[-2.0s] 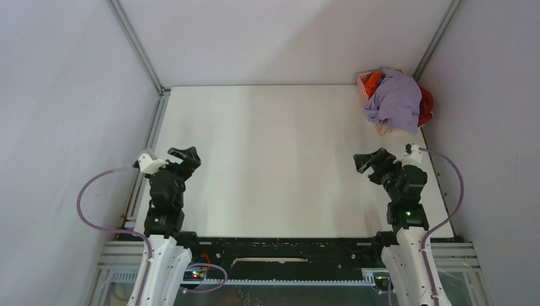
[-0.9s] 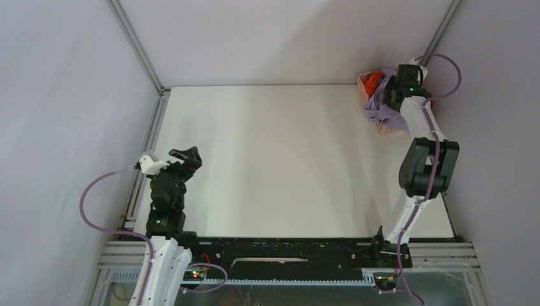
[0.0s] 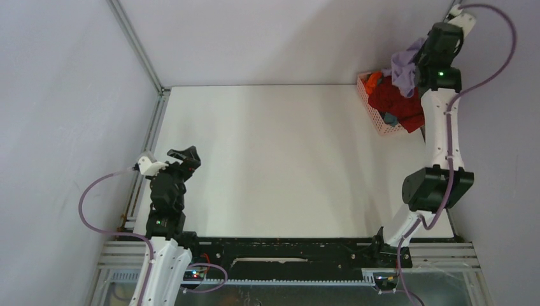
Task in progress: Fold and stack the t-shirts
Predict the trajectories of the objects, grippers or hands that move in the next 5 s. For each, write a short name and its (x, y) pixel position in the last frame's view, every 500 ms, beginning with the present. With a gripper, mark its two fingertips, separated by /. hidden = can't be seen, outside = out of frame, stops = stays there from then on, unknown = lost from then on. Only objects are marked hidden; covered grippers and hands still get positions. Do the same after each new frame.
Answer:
lavender t-shirt: (411, 68) (372, 53) (240, 111) (270, 166) (277, 175) (277, 175) (278, 174) (279, 172) (268, 162) (265, 157) (274, 169)
robot's left gripper: (177, 162)/(192, 147) (177, 162)/(192, 148) (172, 169)/(187, 153) (173, 178)/(184, 159) (206, 202)/(223, 188) (226, 192)/(237, 187) (237, 189)/(237, 189) (232, 180)/(232, 180) (199, 131)/(199, 131) (138, 120)/(138, 120) (67, 116)/(67, 116)
robot's right gripper: (428, 55)/(428, 55) (365, 19)/(365, 19) (282, 67)/(282, 67) (328, 156)/(353, 158) (315, 170)/(339, 170) (321, 171)/(344, 174) (320, 174)/(339, 177) (322, 172)/(322, 172) (341, 123)/(341, 123) (416, 103)/(416, 103) (478, 95)/(478, 95)

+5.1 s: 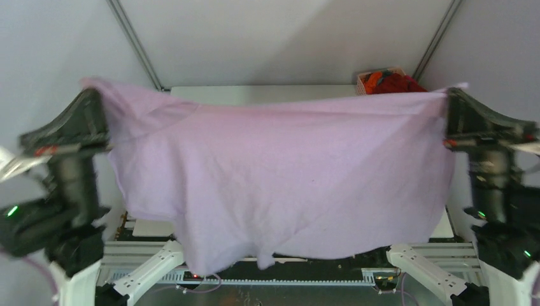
lavender t-shirt: (277, 172) (283, 201) (280, 200) (278, 198) (278, 176) (277, 154) stops
robot's left gripper: (97, 79)/(97, 79) (206, 111)/(229, 108) (210, 121)/(233, 115) (227, 161)/(246, 151) (233, 136)/(248, 123) (232, 116)/(245, 102) (222, 130)/(242, 119) (211, 208)/(235, 203) (214, 234)/(227, 229) (227, 229)/(227, 229) (241, 203)/(241, 203)
robot's right gripper: (451, 83)/(451, 83) (355, 128)/(365, 131) (338, 129)/(359, 138) (326, 162)/(347, 170) (325, 140)/(342, 151) (325, 121)/(341, 133) (341, 137)/(361, 148) (351, 155)/(370, 166) (352, 157)/(370, 169) (357, 162)/(375, 177) (361, 190)/(373, 202)

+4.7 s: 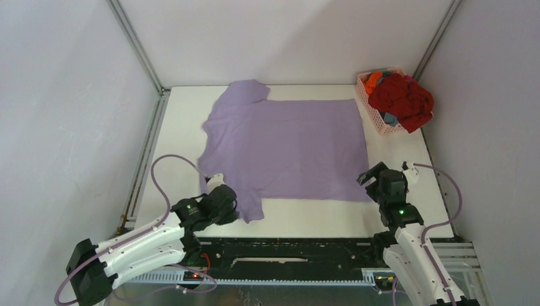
lavender t-shirt: (278, 151) (279, 149) (281, 147) (282, 146) (283, 141) (281, 136) (281, 135) (281, 134) (281, 134) (279, 148) (277, 169)
robot's left gripper: (236, 214)/(236, 214) (242, 195)/(242, 195) (237, 186)/(237, 186) (233, 179)/(233, 179) (230, 149)/(230, 149) (225, 133)/(225, 133) (225, 125)/(225, 125) (207, 117)/(226, 106) (234, 144)/(252, 134) (233, 161)/(250, 151) (231, 189)/(250, 180)
robot's right gripper: (362, 175)/(377, 191) (362, 193)/(371, 202) (362, 190)/(369, 197) (364, 192)/(364, 192) (362, 174)/(362, 174) (364, 154)/(364, 154) (361, 146)/(361, 146) (355, 129)/(372, 143) (313, 149)/(333, 157) (309, 163)/(329, 170) (307, 199)/(328, 204)

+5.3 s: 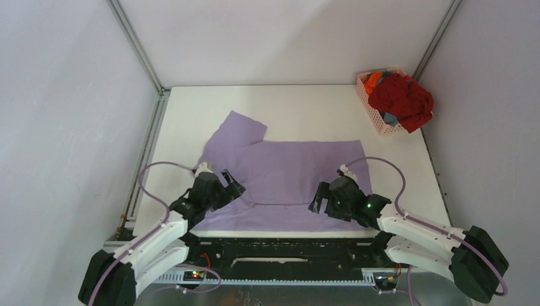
robot's left gripper: (226, 200)/(243, 189) (220, 203)/(239, 192) (214, 144)/(234, 133) (221, 112)/(238, 102) (226, 118)/(241, 111) (229, 122)/(239, 120) (232, 121)/(233, 121) (233, 120)/(233, 120) (234, 119)/(234, 119) (234, 122)/(234, 122) (233, 139)/(233, 139)
robot's right gripper: (310, 209)/(332, 214) (316, 209)/(339, 214) (328, 165)/(348, 175) (334, 161)/(353, 171) (332, 162)/(351, 172) (335, 162)/(354, 171) (342, 146)/(363, 156) (343, 137)/(357, 142) (352, 145)/(361, 148) (354, 147)/(354, 147) (347, 152)/(347, 152)

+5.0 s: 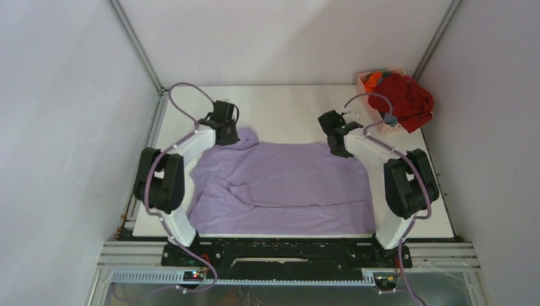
lavender t-shirt: (278, 187) (278, 194) (278, 199) (279, 202) (279, 202) (279, 202) (279, 203) (279, 203) (279, 203) (279, 203) (281, 191)
robot's left gripper: (233, 142)/(233, 142) (230, 164)/(230, 164) (211, 165)/(211, 165) (206, 177)/(206, 177) (204, 204)/(218, 197) (210, 192)/(234, 183) (228, 186)/(251, 181) (238, 201)/(259, 199) (251, 221)/(271, 224) (233, 199)/(253, 193) (223, 187)/(237, 172)
robot's right gripper: (347, 153)/(347, 153) (353, 171)/(353, 171) (362, 172)/(362, 172) (364, 175)/(364, 175) (360, 182)/(375, 188) (359, 175)/(382, 188) (348, 173)/(372, 183) (348, 173)/(371, 182) (348, 172)/(371, 181) (338, 174)/(361, 180) (321, 186)/(343, 189)

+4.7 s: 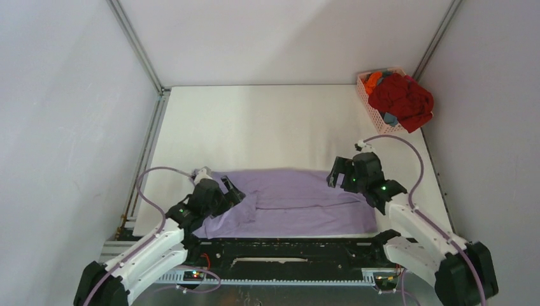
lavender t-shirt: (280, 203) (281, 182) (283, 161) (282, 159) (281, 159) (280, 159) (280, 159) (280, 159) (282, 161) (282, 156) (281, 146)
robot's left gripper: (226, 206)/(244, 195) (229, 160)/(242, 145) (274, 101)/(283, 87) (286, 100)/(292, 85) (283, 100)/(291, 86) (271, 99)/(293, 93) (244, 217)/(268, 217) (245, 225)/(262, 225) (256, 225)/(256, 225) (262, 221)/(262, 221) (255, 178)/(255, 178)
robot's right gripper: (328, 179)/(350, 183) (317, 184)/(338, 187) (282, 208)/(300, 201) (276, 224)/(292, 212) (286, 252)/(300, 235) (296, 212)/(317, 202) (304, 224)/(319, 220) (312, 225)/(315, 224) (316, 227)/(316, 227) (310, 222)/(310, 222) (304, 174)/(304, 174)

